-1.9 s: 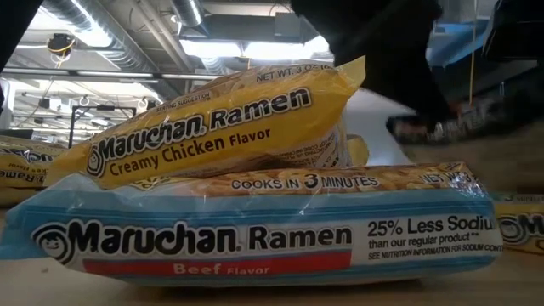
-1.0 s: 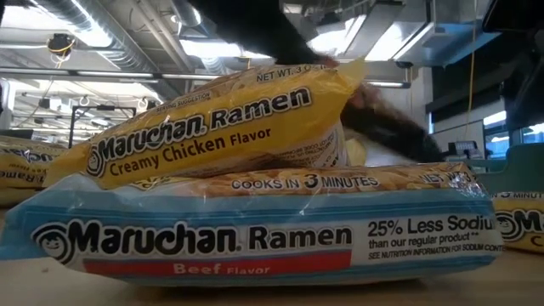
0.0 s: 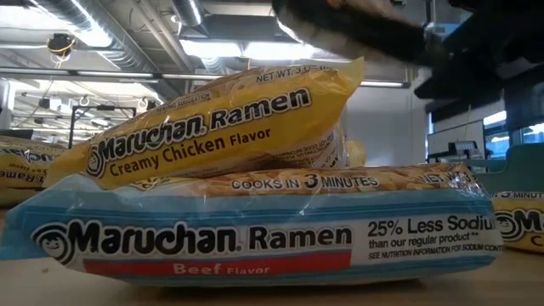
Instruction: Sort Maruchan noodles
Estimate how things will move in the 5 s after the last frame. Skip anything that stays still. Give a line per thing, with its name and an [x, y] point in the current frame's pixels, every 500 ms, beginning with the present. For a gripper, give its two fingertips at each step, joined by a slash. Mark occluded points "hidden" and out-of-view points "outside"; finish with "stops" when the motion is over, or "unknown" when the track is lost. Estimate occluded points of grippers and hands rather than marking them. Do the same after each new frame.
black and red noodle packet: [360, 25] [363, 16] [366, 7] [369, 1] [372, 0] [369, 4] [350, 15] [301, 42] [283, 48] hidden hidden
robot's left gripper: outside outside outside outside outside outside outside [210, 53]/[205, 52] [206, 81]/[204, 81] [207, 83]/[204, 82] [210, 78]/[207, 76]
robot's right gripper: [450, 39]/[420, 88] [421, 11]/[396, 64] [419, 11]/[391, 71] outside/[371, 45] outside/[359, 33] outside/[357, 9] outside/[359, 3] [291, 32]/[291, 41] [274, 53]/[275, 54] [272, 121]/[271, 122] [276, 146]/[274, 146]

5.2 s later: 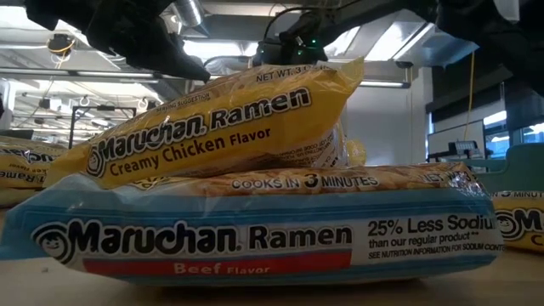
robot's right gripper: [274, 147]/[272, 146] [275, 149]/[272, 146] [279, 136]/[278, 135] [281, 153]/[283, 152] [287, 142]/[287, 141] [294, 150]/[293, 150] [282, 152]/[281, 152] [282, 143]/[282, 143] [291, 121]/[291, 121] [293, 141]/[293, 140] [295, 154]/[292, 151]

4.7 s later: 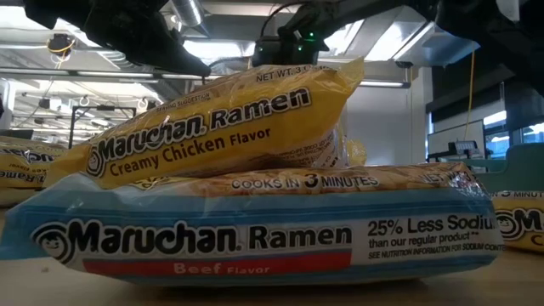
robot's left gripper: [211, 73]/[208, 71] [211, 73]/[208, 71] [211, 73]/[208, 71] [211, 73]/[208, 71] [212, 71]/[209, 70] [212, 72]/[209, 70] [209, 70]/[204, 67] [214, 65]/[208, 59] [202, 15]/[190, 2] outside [246, 20]/outside
robot's right gripper: [289, 146]/[289, 146] [293, 149]/[288, 144] [285, 145]/[284, 145] [294, 133]/[294, 133] [282, 152]/[282, 152] [259, 151]/[258, 147] [306, 100]/[302, 103] [384, 87]/[374, 92] [433, 35]/[403, 58] [444, 7]/[407, 38] [445, 4]/[409, 37]

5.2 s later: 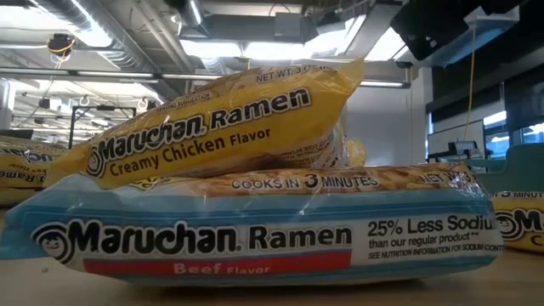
robot's right gripper: outside/[406, 22] outside/[430, 19] outside/[434, 35] outside/[432, 35] outside/[435, 35] outside/[437, 38] [474, 2]/[434, 45] [470, 4]/[432, 46] stops

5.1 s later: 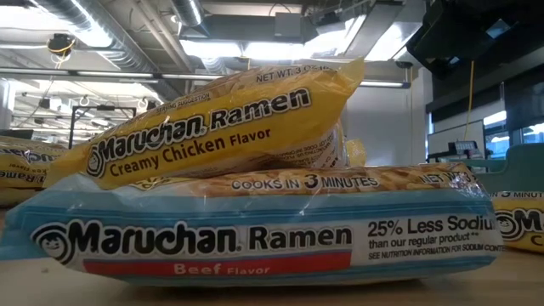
black and red noodle packet: hidden hidden [72, 38] [179, 7] [225, 25] [246, 45] [251, 51] [251, 54] [258, 57] [266, 59] [274, 61]
robot's left gripper: outside outside outside outside [226, 10]/[226, 23] [247, 35]/[248, 48] [248, 38]/[250, 51] [250, 44]/[253, 63] [200, 3]/[202, 13] [190, 56]/[189, 55] [212, 80]/[211, 77]
robot's right gripper: [467, 6]/[430, 47] [467, 6]/[430, 47] outside/[380, 35] outside/[295, 1] outside/[286, 24] [265, 17]/[274, 65] [266, 27]/[271, 58] [268, 36]/[270, 51] [284, 14]/[286, 27] [291, 45]/[293, 54] [292, 61]/[293, 66]

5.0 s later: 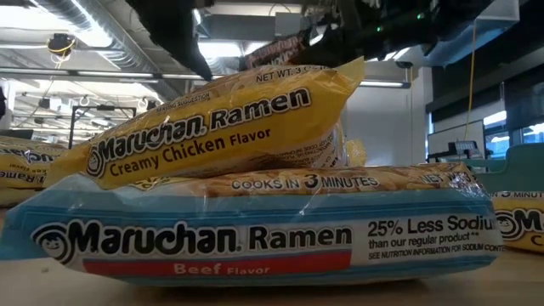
robot's left gripper: [212, 80]/[211, 77] [242, 68]/[244, 62] [257, 51]/[260, 43] [273, 84]/[276, 74] [275, 80]/[275, 75] [275, 79]/[276, 75] [272, 84]/[273, 82] [275, 107]/[277, 108] [271, 122]/[272, 122] [263, 137]/[265, 138] [265, 136]/[266, 137]
robot's right gripper: [292, 61]/[293, 66] [296, 70]/[295, 74] [292, 86]/[291, 89] [286, 75]/[285, 79] [286, 75]/[285, 79] [286, 75]/[285, 79] [304, 74]/[305, 81] [325, 89]/[330, 89] [324, 101]/[330, 99] [303, 116]/[310, 115] [294, 138]/[295, 137]

